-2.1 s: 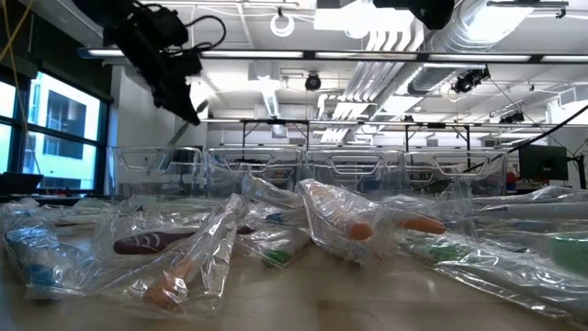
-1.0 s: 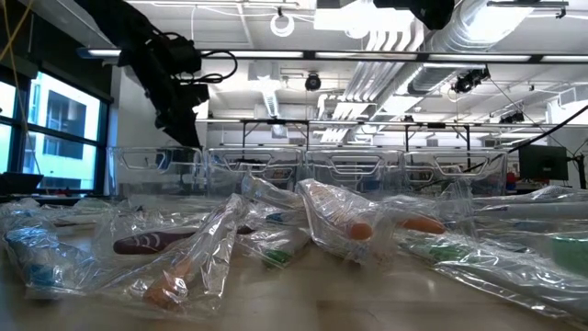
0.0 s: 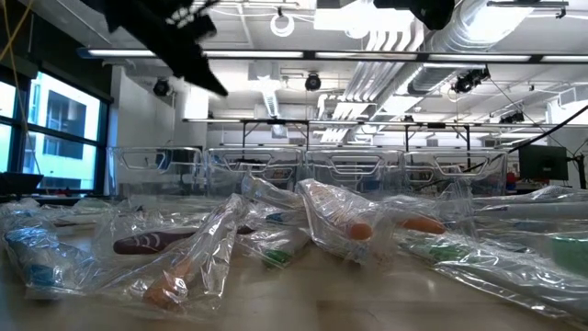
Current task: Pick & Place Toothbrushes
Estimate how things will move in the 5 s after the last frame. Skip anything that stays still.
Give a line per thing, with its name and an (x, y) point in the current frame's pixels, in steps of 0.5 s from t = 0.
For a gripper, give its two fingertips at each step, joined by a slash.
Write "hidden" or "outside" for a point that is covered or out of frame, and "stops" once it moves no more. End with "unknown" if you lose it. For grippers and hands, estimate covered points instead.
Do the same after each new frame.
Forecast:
robot's left gripper: (225, 93)/(226, 94) (216, 24)/(209, 22) outside outside outside (226, 5)/(206, 3) outside stops
robot's right gripper: outside/(377, 3) outside/(377, 4) outside/(377, 4) outside/(377, 4) (366, 30)/(366, 41) (347, 48)/(349, 58) (351, 55)/(352, 64) (357, 72)/(360, 81) (382, 95)/(385, 103) (388, 92)/(391, 103) (371, 103)/(376, 113)

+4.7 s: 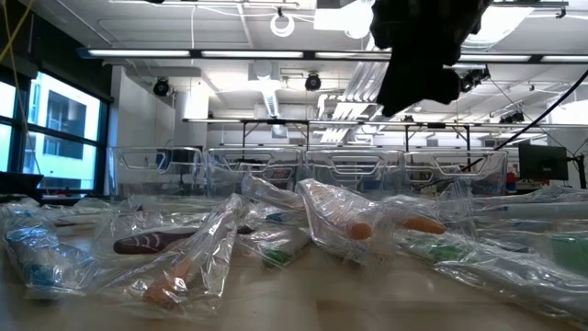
robot's right gripper: (381, 105)/(386, 114) (362, 93)/(367, 104) (353, 69)/(357, 84) (351, 55)/(356, 71) (350, 78)/(355, 91) (346, 128)/(352, 136) (341, 165)/(349, 170) (345, 170)/(353, 176) (346, 171)/(354, 176) (346, 181)/(354, 185) (349, 212)/(357, 214)

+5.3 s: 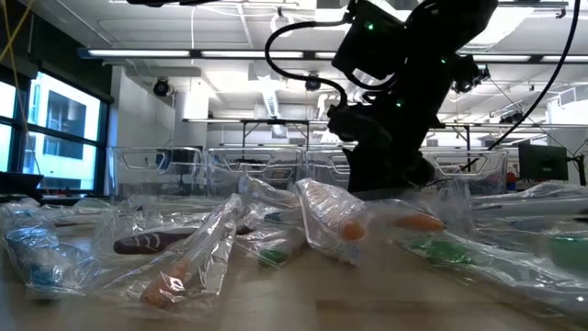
wrapped purple and white toothbrush: (424, 208) (424, 208) (425, 188) (426, 168) (425, 136) (423, 61) (433, 54) (421, 73) (413, 106) (418, 139) (427, 173)
robot's right gripper: (350, 216)/(358, 219) (346, 214)/(354, 216) (348, 215)/(351, 215) (344, 204)/(347, 205) (330, 110)/(333, 114) (356, 19)/(357, 23) (371, 19)/(372, 23) (369, 40)/(371, 43) (375, 80)/(378, 81) (382, 126)/(384, 127) (401, 163)/(405, 163)

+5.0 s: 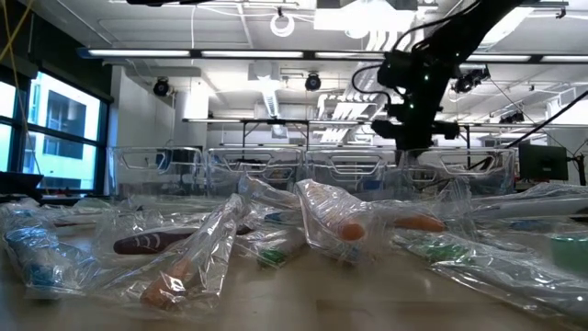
wrapped purple and white toothbrush: (428, 175) (436, 186) stops
robot's left gripper: outside outside outside outside outside outside outside outside (160, 21)/(148, 23) (160, 27)/(148, 29) (160, 28)/(147, 30)
robot's right gripper: (402, 164)/(405, 164) (407, 180)/(411, 180) (400, 178)/(414, 177) (386, 135)/(395, 138) (383, 90)/(387, 96) (381, 81)/(381, 81) (381, 60)/(381, 60) (396, 22)/(396, 22) (404, 20)/(404, 20) (393, 40)/(393, 40) (402, 8)/(402, 8)

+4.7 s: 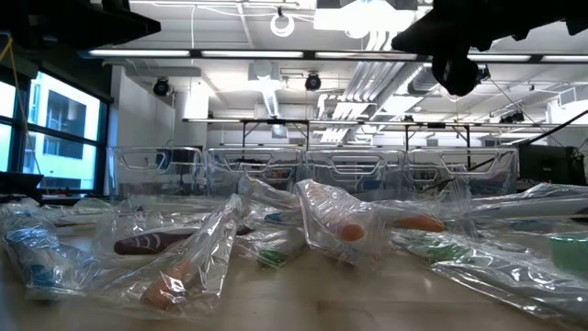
wrapped blue and white toothbrush: (467, 222) (467, 222) (467, 222) (467, 222) (467, 222) (467, 222) (467, 222) (467, 223) (461, 223) (459, 223) (452, 191)
robot's left gripper: (160, 27)/(147, 28) (160, 28)/(147, 30) (159, 32)/(146, 34) (158, 40)/(144, 42) (158, 40)/(144, 42) (157, 43)/(143, 47) (156, 46)/(142, 51) stops
robot's right gripper: (394, 44)/(394, 44) outside (395, 6)/(395, 6) (404, 47)/(404, 48) (418, 151)/(419, 151) (412, 182)/(421, 187) (393, 198)/(415, 209) (388, 223)/(404, 230) (392, 224)/(392, 224) (384, 220)/(384, 220) (377, 195)/(378, 195)

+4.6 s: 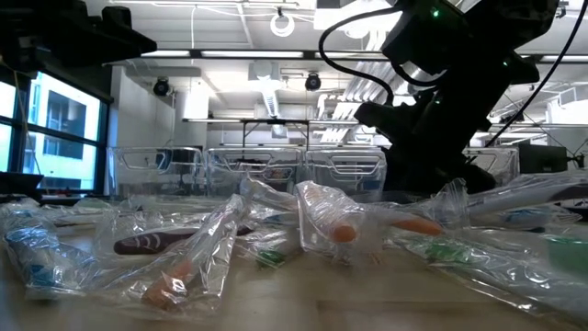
wrapped blue and white toothbrush: (459, 223) (450, 182) (441, 141) (429, 99) (403, 61) (373, 67) (365, 84) (360, 126) (359, 159) (366, 178) (368, 188)
robot's right gripper: (384, 219)/(384, 219) (375, 186)/(376, 187) (368, 141)/(368, 142) (366, 77)/(366, 77) (362, 29)/(363, 29) (352, 43)/(352, 43) (356, 55)/(356, 55) (348, 96)/(349, 96) (345, 134)/(345, 135) (349, 162)/(350, 162) (354, 166)/(355, 166)

